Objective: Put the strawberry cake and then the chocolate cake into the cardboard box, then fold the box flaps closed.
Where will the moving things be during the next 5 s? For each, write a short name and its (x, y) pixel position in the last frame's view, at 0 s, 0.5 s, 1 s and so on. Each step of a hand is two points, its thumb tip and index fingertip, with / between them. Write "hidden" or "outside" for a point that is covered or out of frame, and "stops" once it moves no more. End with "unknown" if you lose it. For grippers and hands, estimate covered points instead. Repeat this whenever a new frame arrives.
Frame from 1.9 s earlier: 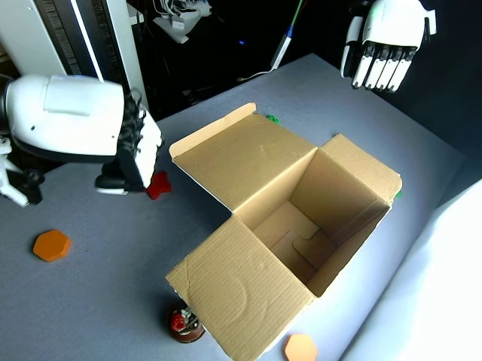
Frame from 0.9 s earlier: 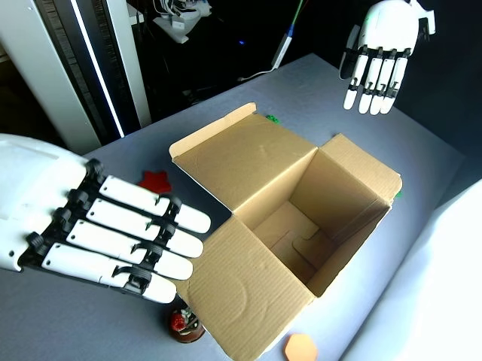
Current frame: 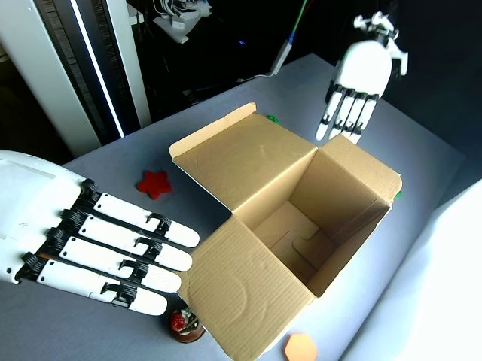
left robot hand: (117, 220)/(198, 241) (121, 208)/(204, 227) (122, 201)/(207, 221) (123, 198)/(209, 217) (124, 197)/(210, 214) (124, 186)/(212, 202) stops
right robot hand: (328, 106)/(319, 139) (329, 126)/(323, 156) (331, 145)/(331, 171) (329, 160)/(329, 184) (330, 166)/(331, 190) (331, 168)/(331, 187) (331, 169)/(331, 182) (329, 168)/(328, 180) (345, 145)/(346, 159) (357, 133)/(360, 145) (368, 120)/(373, 132)

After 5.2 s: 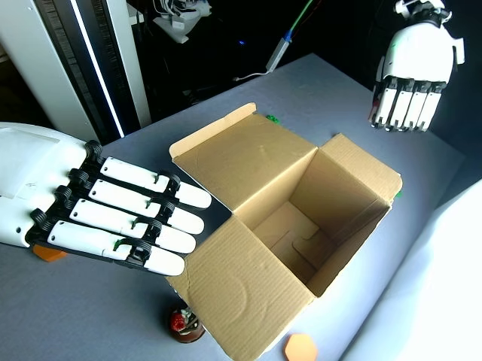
strawberry cake: (390, 113) (386, 121) (370, 142) (350, 168) (337, 184) (317, 201) (274, 235) (263, 243) stops
left robot hand: (123, 183)/(211, 201) (123, 183)/(210, 200) (123, 183)/(209, 200) (124, 182)/(210, 200) (124, 180)/(211, 198) (123, 187)/(209, 206) (120, 205)/(204, 226) (111, 253)/(172, 322) (126, 269)/(192, 330) (139, 287)/(203, 349) (161, 291)/(222, 348)
right robot hand: (374, 114)/(380, 125) (369, 120)/(372, 134) (353, 139)/(348, 153) (330, 160)/(319, 176) (316, 172)/(301, 190) (312, 175)/(294, 202) (312, 173)/(287, 220) (341, 159)/(331, 223) (345, 119)/(357, 178) (344, 90)/(366, 144) (348, 84)/(374, 133)

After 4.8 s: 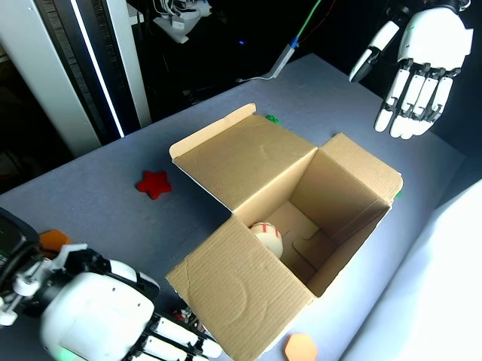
strawberry cake: (264, 241) (264, 241) (264, 241) (264, 241) (264, 241) (264, 241) (264, 241) hidden (264, 241) (264, 241) (279, 250)
chocolate cake: (186, 323) hidden hidden hidden hidden (114, 336) (164, 281) hidden hidden hidden hidden
left robot hand: (157, 290)/(221, 351) (167, 291)/(223, 343) (177, 292)/(225, 335) (180, 295)/(213, 323) (176, 295)/(197, 314) (130, 314)/(149, 345) (163, 259)/(191, 290) (234, 193)/(261, 204) (286, 180)/(313, 185) (288, 184)/(315, 190) (266, 176)/(366, 182)
right robot hand: (352, 81)/(379, 130) (343, 89)/(367, 137) (334, 96)/(355, 144) (325, 101)/(346, 144) (319, 105)/(341, 143) (315, 104)/(337, 144) (315, 105)/(337, 144) (316, 106)/(339, 145) (315, 109)/(338, 146) stops

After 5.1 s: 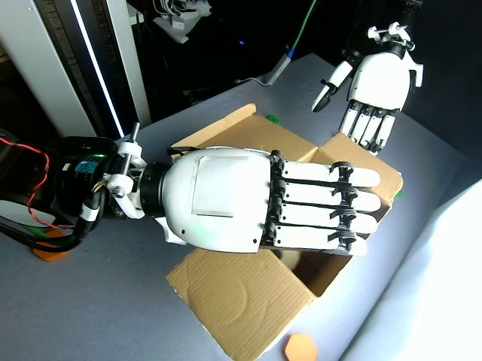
cardboard box: (290, 226) (290, 226) (290, 226) (290, 226) (288, 227) (288, 227) (289, 224) (290, 219) stops
left robot hand: (261, 174)/(380, 179) (194, 235)/(299, 260) (127, 296)/(218, 341) (105, 306)/(190, 350) (133, 293)/(188, 315) (142, 267)/(203, 285) (163, 246)/(232, 265) (187, 227)/(263, 247) (201, 215)/(284, 236) (173, 231)/(264, 253) (146, 232)/(238, 256)
right robot hand: (314, 111)/(338, 148) (322, 109)/(351, 145) (330, 107)/(364, 141) (323, 105)/(352, 147) (309, 122)/(327, 176) (312, 139)/(320, 188) (321, 129)/(331, 176) (332, 114)/(344, 159) (333, 101)/(346, 145) (301, 99)/(304, 143) (271, 101)/(270, 136)

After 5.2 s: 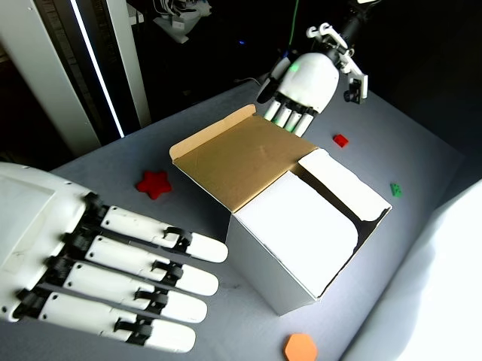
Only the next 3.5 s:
cardboard box: (291, 216) (291, 214) (307, 219) (310, 228) stops
left robot hand: (136, 229)/(227, 254) (134, 229)/(230, 261) (133, 229)/(228, 269) (138, 228)/(230, 268) (139, 229)/(227, 272) stops
right robot hand: (259, 102)/(259, 133) (249, 98)/(251, 130) (277, 85)/(278, 126) (302, 120)/(307, 171) (310, 148)/(319, 204) (321, 126)/(333, 178) (320, 93)/(330, 140) (306, 71)/(310, 112)

